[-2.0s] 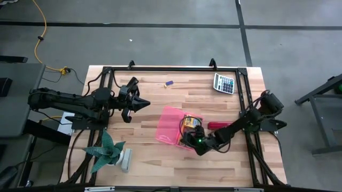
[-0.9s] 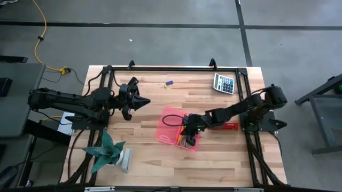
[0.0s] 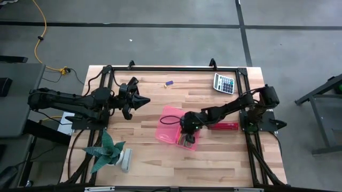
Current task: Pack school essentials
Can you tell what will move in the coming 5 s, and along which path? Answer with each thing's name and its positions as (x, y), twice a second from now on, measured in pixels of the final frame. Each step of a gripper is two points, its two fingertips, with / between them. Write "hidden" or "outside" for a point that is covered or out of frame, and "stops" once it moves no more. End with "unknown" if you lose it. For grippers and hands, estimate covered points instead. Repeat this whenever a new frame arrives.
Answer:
robot's left gripper: (150, 100)/(150, 100) (150, 102)/(150, 102) (150, 95)/(150, 95) (149, 93)/(149, 93) (150, 93)/(150, 93) (156, 80)/(158, 82) (163, 81)/(168, 82) (163, 86)/(168, 87) (162, 86)/(165, 86) (162, 85)/(163, 85) (164, 78)/(164, 78)
robot's right gripper: (180, 134)/(180, 134) (188, 123)/(188, 123) (194, 101)/(194, 101) stops

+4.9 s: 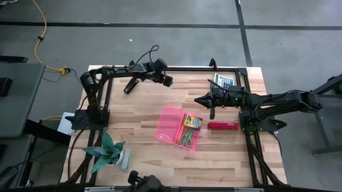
small yellow eraser: hidden (166, 87) (159, 103) (165, 108) (173, 115) hidden hidden hidden (183, 133) stops
robot's left gripper: (163, 80)/(163, 80) (166, 89)/(166, 89) (158, 104)/(158, 104) (160, 105)/(160, 105) (180, 123)/(180, 123) (187, 131)/(187, 131) (185, 129)/(185, 132) (176, 100)/(177, 105) (154, 90)/(153, 95) (153, 91)/(153, 96) (153, 87)/(154, 91)

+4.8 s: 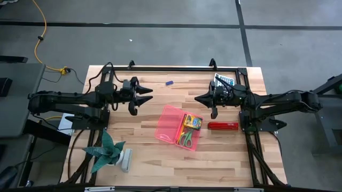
purple sharpener: (169, 83) (169, 83) (169, 83) hidden hidden hidden (160, 93) (158, 96) (157, 100) (169, 103) (176, 105)
robot's left gripper: (153, 91)/(153, 96) (160, 81)/(162, 84) (168, 79)/(170, 82) (170, 81)/(172, 85) (167, 83)/(169, 86) (167, 82)/(167, 82) (167, 85)/(167, 85) (156, 99)/(156, 99) (156, 100)/(156, 100) (172, 105)/(172, 105) (177, 106)/(177, 106)
robot's right gripper: (194, 98)/(194, 98) (194, 98)/(194, 98) (194, 98)/(194, 98) (194, 98)/(194, 98) (194, 97)/(194, 97) (194, 97)/(194, 97) (194, 98)/(194, 98) (194, 99)/(194, 99) (194, 98)/(194, 98) (183, 104)/(183, 100) (179, 105)/(180, 99)

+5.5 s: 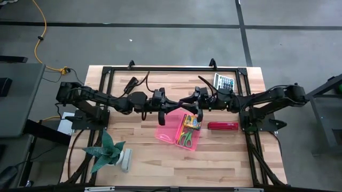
purple sharpener: (181, 103) (186, 102) (192, 100) (197, 102) (194, 117) (191, 130) hidden hidden (194, 133) stops
robot's left gripper: (181, 105)/(181, 105) (181, 104)/(181, 105) (166, 97)/(166, 102) (150, 98)/(150, 100) (149, 98)/(149, 98) (149, 99)/(149, 99) (149, 98)/(149, 98) (149, 98)/(149, 98) (150, 97)/(150, 97) (154, 104)/(154, 104) (154, 105)/(154, 105)
robot's right gripper: (179, 105)/(179, 101) (179, 104)/(179, 103) (192, 99)/(192, 99) (197, 100)/(197, 100) (197, 101)/(197, 101) (191, 133)/(191, 133) (191, 135)/(191, 135) (192, 136)/(194, 132) (200, 118)/(202, 115) (205, 122)/(206, 122) (200, 119)/(200, 119)

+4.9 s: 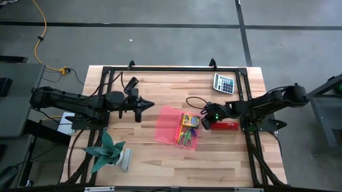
robot's left gripper: (154, 104)/(154, 104) (149, 98)/(149, 98) (146, 97)/(146, 97) (136, 106)/(136, 106) (131, 108)/(131, 108) (135, 114)/(135, 114) stops
robot's right gripper: (201, 121)/(201, 121) (197, 107)/(197, 107) (197, 96)/(197, 96) (197, 99)/(197, 99) (197, 99)/(197, 99) (202, 98)/(202, 98) (216, 107)/(216, 107) (218, 107)/(218, 107) (214, 107)/(214, 107) stops

